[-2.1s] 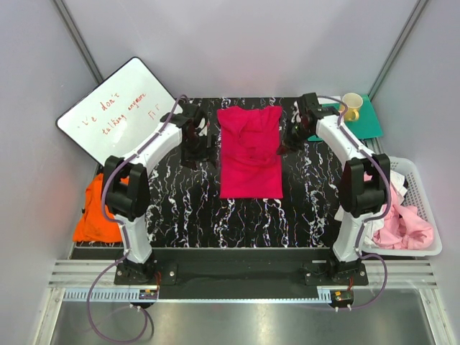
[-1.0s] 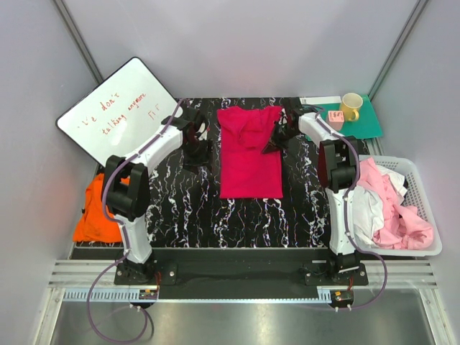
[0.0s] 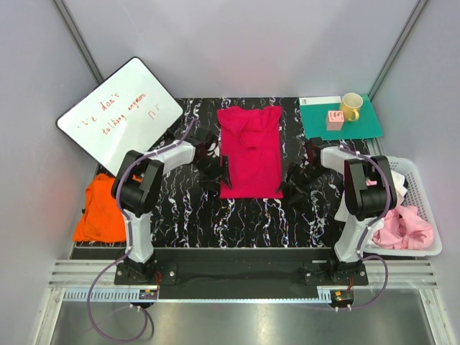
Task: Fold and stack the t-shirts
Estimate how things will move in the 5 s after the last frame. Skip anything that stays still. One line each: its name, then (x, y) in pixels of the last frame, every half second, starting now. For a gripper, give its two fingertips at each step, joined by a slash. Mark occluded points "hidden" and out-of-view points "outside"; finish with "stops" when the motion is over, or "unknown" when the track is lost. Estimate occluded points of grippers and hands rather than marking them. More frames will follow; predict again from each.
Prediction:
magenta t-shirt: (250, 152) (251, 152) (250, 156) (249, 143) (251, 141) (253, 137) (254, 135) (254, 135) (254, 135) (248, 142) (237, 158)
robot's left gripper: (217, 191)/(232, 187) (230, 193)/(230, 193) (224, 194)/(224, 194) (234, 150)/(234, 150) (227, 135)/(227, 135) (217, 130)/(233, 122) (226, 139)/(239, 134) (220, 143)/(234, 136) (219, 146)/(236, 139) (234, 143)/(234, 143) (214, 162)/(215, 162)
robot's right gripper: (276, 192)/(289, 202) (276, 194)/(276, 194) (280, 198)/(280, 198) (276, 142)/(276, 142) (272, 127)/(272, 127) (265, 110)/(279, 122) (268, 124)/(282, 136) (270, 134)/(284, 145) (273, 141)/(289, 152) (277, 139)/(294, 149) (279, 142)/(296, 152)

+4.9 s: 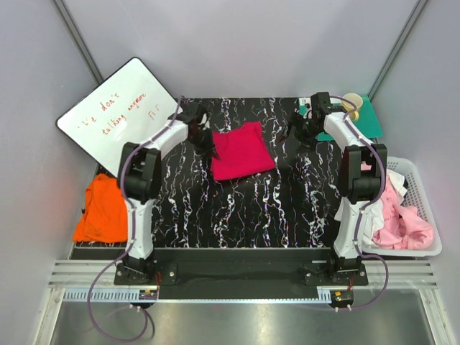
magenta t-shirt: (240, 152) (221, 183) (211, 197) (209, 200) (209, 200) (209, 200) (208, 200) (205, 197) (205, 191) (207, 188) (207, 186)
robot's left gripper: (218, 158)/(218, 158) (196, 192)/(196, 192) (175, 207)/(199, 202) (177, 180)/(200, 181) (173, 176)/(195, 177) (175, 184)/(197, 184) (172, 182)/(194, 180) (169, 180)/(192, 178) (172, 191)/(193, 189) (173, 194)/(194, 192) (187, 191)/(187, 191)
robot's right gripper: (279, 142)/(296, 151) (277, 142)/(294, 152) (276, 143)/(293, 153) (272, 162)/(286, 174) (247, 193)/(264, 201) (243, 206)/(261, 213) (238, 210)/(254, 216) (239, 199)/(239, 199) (239, 183)/(241, 184) (233, 165)/(253, 164) (240, 165)/(262, 164)

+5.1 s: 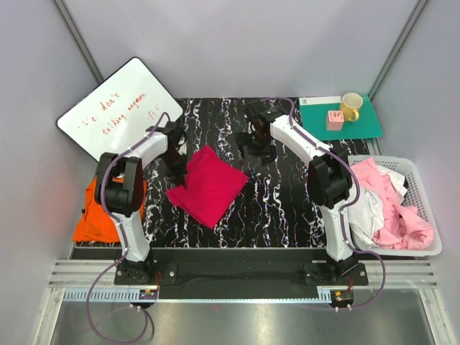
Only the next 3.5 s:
magenta t-shirt: (207, 186) (177, 183) (148, 195) (126, 201) (118, 202) (116, 206) stops
robot's left gripper: (184, 187)/(185, 187) (161, 179)/(161, 179) (131, 194)/(131, 194) (105, 202)/(105, 201) (92, 203)/(93, 202) (85, 216)/(104, 197) (138, 169)/(161, 157) (181, 174)/(204, 172)
robot's right gripper: (241, 166)/(262, 166) (242, 168)/(263, 166) (243, 173)/(264, 171) (244, 178)/(265, 177) (245, 179)/(265, 177) (245, 179)/(266, 177) (250, 173)/(272, 173) (277, 166)/(300, 167)

